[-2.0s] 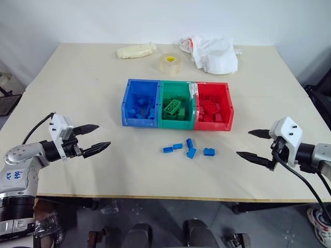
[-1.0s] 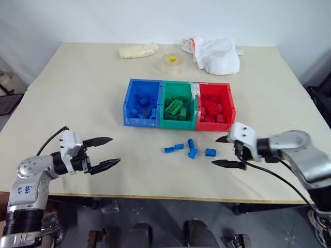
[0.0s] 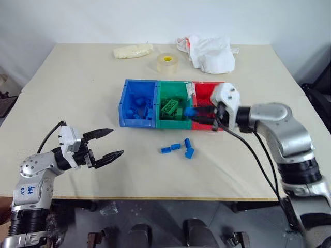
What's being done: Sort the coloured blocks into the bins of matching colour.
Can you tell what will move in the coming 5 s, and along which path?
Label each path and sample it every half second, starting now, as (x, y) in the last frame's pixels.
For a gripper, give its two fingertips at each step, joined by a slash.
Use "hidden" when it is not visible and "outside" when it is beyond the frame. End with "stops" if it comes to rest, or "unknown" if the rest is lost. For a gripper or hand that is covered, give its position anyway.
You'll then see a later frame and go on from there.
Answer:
blue block: (190, 112) (140, 104) (124, 108) (137, 106) (137, 106) (134, 107) (132, 108) (130, 108) (136, 107) (139, 106) (139, 106)
blue block: (189, 153) (185, 153) (183, 152) (192, 153) (192, 153) (172, 139) (152, 124) (136, 114) (142, 113) (144, 113) (144, 113)
blue block: (188, 143) (182, 143) (180, 143) (190, 144) (190, 144) (187, 143) (185, 142) (183, 142) (187, 142) (190, 142) (182, 135)
blue block: (176, 147) (170, 147) (169, 147) (178, 147) (178, 147) (177, 147) (175, 147) (173, 147) (178, 147) stops
blue block: (166, 150) (161, 151) (159, 151) (169, 150) (169, 150) (167, 151) (166, 151) (164, 151) (168, 150) stops
left gripper: (114, 130)/(124, 151) (119, 129)/(129, 149) (121, 128)/(131, 148) (122, 131)/(131, 152) (121, 131)/(128, 152) (122, 130)/(130, 152) (123, 130)/(132, 152) (125, 130)/(134, 151) (124, 130)/(132, 152) (124, 132)/(132, 154) (126, 135)/(132, 158)
right gripper: (190, 109)/(188, 117) (143, 96)/(140, 103) (144, 80)/(134, 103) (216, 138)/(210, 160) (208, 143)/(202, 163) (183, 123)/(176, 142) (158, 104)/(150, 121) (142, 86)/(132, 109) (193, 123)/(185, 144) (207, 139)/(200, 158) (190, 132)/(182, 149)

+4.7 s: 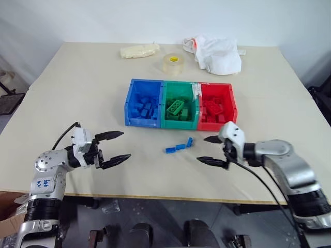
blue block: (190, 142) (174, 128) (153, 111) (142, 100) (142, 109) (145, 109) (147, 109) (145, 109) (142, 109) (143, 108) (145, 107)
blue block: (180, 147) (180, 147) (179, 147) (177, 147) (176, 147) (179, 146) (180, 147) (173, 137) (143, 98) stops
left gripper: (124, 133)/(131, 154) (126, 135)/(132, 158) (127, 135)/(133, 158) (129, 134)/(134, 158) (131, 134)/(136, 158) (130, 135)/(136, 159) (130, 138)/(135, 162) (127, 139)/(134, 163) (127, 139)/(134, 162) (126, 139)/(133, 164) (126, 140)/(132, 165)
right gripper: (203, 139)/(196, 158) (182, 125)/(174, 140) (162, 106)/(154, 119) (148, 92)/(140, 106) (173, 105)/(163, 128) (208, 144)/(204, 165) (183, 142)/(181, 160) (173, 133)/(171, 140) (145, 96)/(143, 106) (155, 113)/(154, 127) (166, 130)/(164, 148)

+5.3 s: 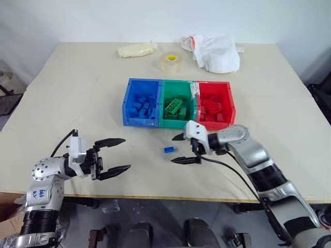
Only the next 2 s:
blue block: (169, 150) (167, 137) (141, 110) (134, 104) (137, 104)
left gripper: (126, 140)/(131, 165) (120, 143)/(127, 169) (122, 138)/(130, 162) (111, 131)/(122, 149) (103, 124)/(115, 141)
right gripper: (172, 139)/(170, 161) (165, 132)/(164, 140) (148, 88)/(140, 106) (188, 114)/(183, 137) (231, 129)/(224, 149)

